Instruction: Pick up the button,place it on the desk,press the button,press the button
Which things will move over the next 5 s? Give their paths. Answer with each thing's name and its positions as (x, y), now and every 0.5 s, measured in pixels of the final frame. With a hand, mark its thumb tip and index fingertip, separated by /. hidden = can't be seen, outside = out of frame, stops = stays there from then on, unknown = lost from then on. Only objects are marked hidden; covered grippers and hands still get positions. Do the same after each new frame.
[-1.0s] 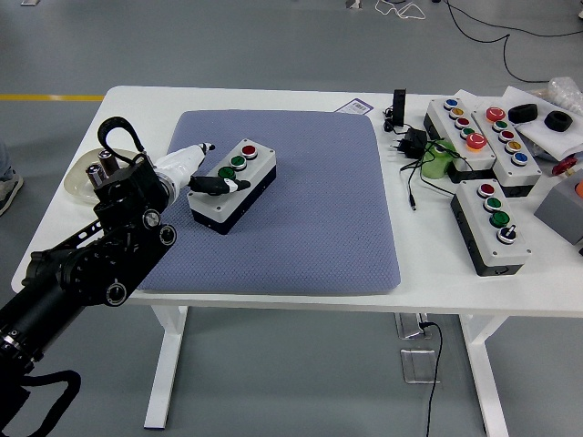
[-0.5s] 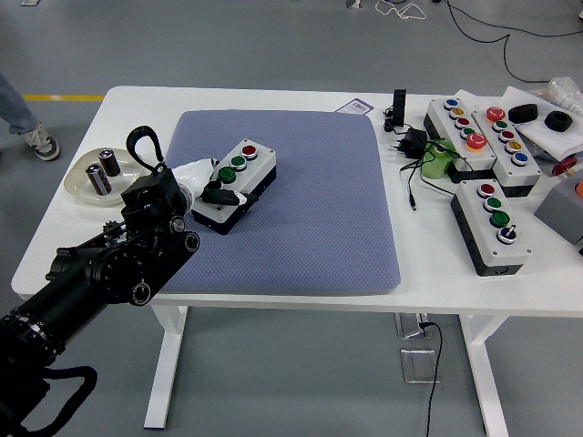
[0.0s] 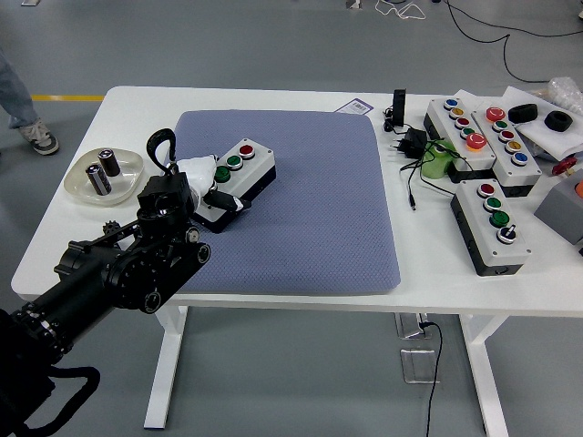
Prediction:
grey push-button box: (230, 185) (247, 180) (279, 183) (302, 212) (292, 223) stops
white five-fingered robot hand: (250, 204)/(218, 158) (256, 196)/(230, 152) (280, 203)/(269, 153) (296, 235)/(303, 181) (289, 244)/(296, 192) (289, 238)/(302, 182) (295, 209)/(314, 129) (285, 216)/(326, 152) (281, 222)/(309, 193) (273, 225)/(300, 196) (278, 221)/(305, 193)

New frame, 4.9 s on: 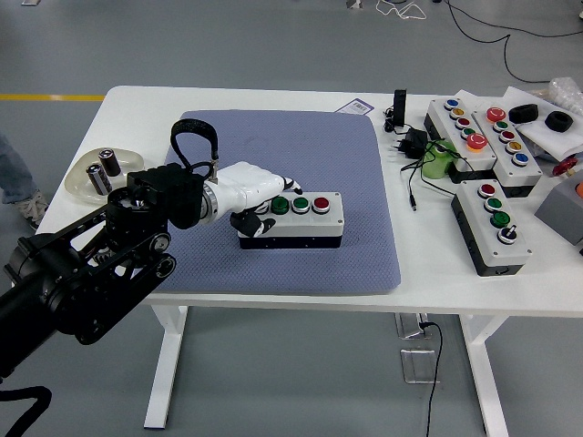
white five-fingered robot hand: (273, 221)/(301, 192) (295, 222)/(322, 197) (298, 224)/(323, 199) (292, 234)/(320, 202) (308, 158)/(318, 110) (186, 18)/(183, 17) (132, 51)/(151, 66) (126, 52)/(145, 64) (117, 49)/(137, 61) stops

